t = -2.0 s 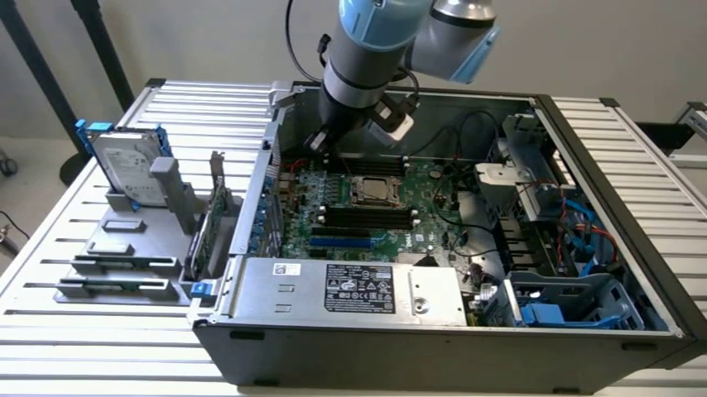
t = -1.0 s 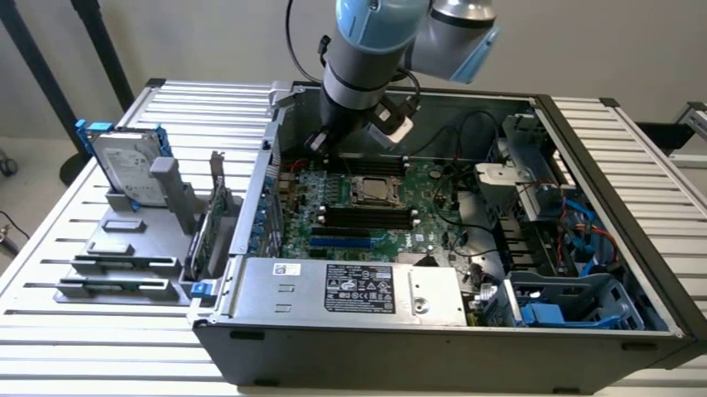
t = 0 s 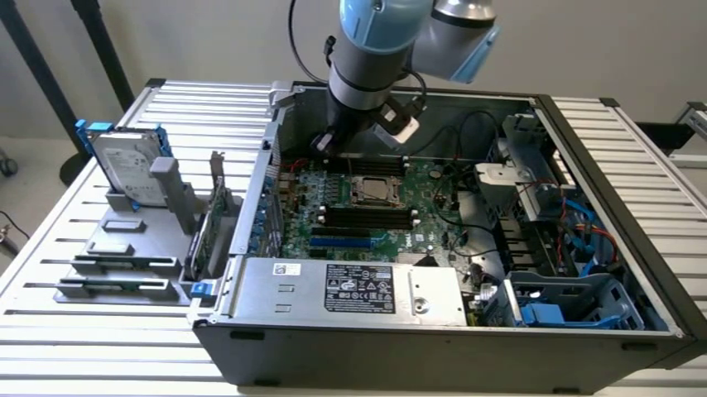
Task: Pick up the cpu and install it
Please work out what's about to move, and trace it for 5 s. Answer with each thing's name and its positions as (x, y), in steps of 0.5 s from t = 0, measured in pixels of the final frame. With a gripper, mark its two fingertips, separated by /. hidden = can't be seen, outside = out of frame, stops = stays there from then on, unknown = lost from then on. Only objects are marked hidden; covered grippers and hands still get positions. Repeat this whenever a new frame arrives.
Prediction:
metal CPU socket lever: (349, 162) (352, 162) (358, 162) (366, 163) stops
gripper: (339, 149)/(340, 148) (345, 149)/(345, 149) (350, 149)/(350, 149) (354, 149)/(354, 149) (355, 152)/(356, 152) (357, 156)/(357, 156) (355, 159)/(355, 159) (356, 162)/(357, 161) stops

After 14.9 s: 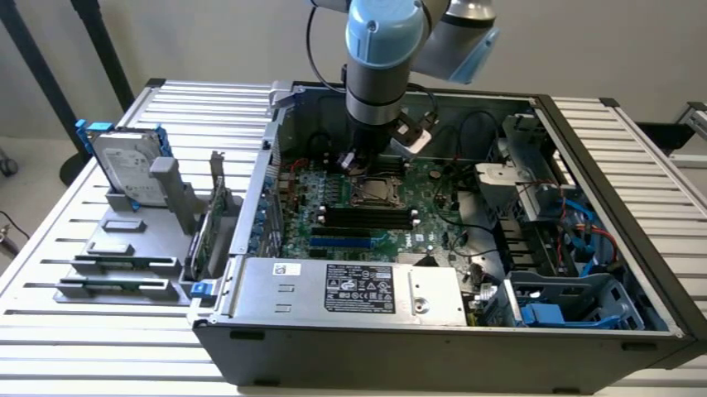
gripper: (366, 171)/(366, 171) (367, 171)/(367, 171) (368, 171)/(369, 171) (370, 172)/(370, 172) (372, 172)/(373, 172) (374, 172)/(375, 172) (377, 172)/(377, 172) (379, 173)/(379, 172) stops

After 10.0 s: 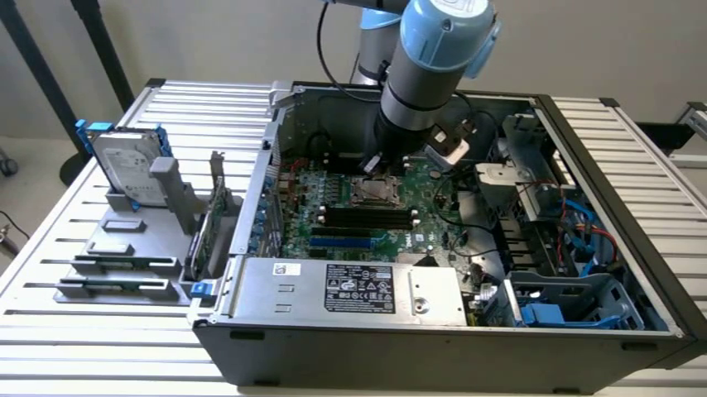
gripper: (382, 174)/(383, 174) (379, 176)/(379, 176) (377, 177)/(378, 176) (374, 178)/(374, 178) (364, 180)/(365, 180) (361, 184)/(361, 184) (359, 186)/(360, 186) (356, 187)/(356, 187) stops

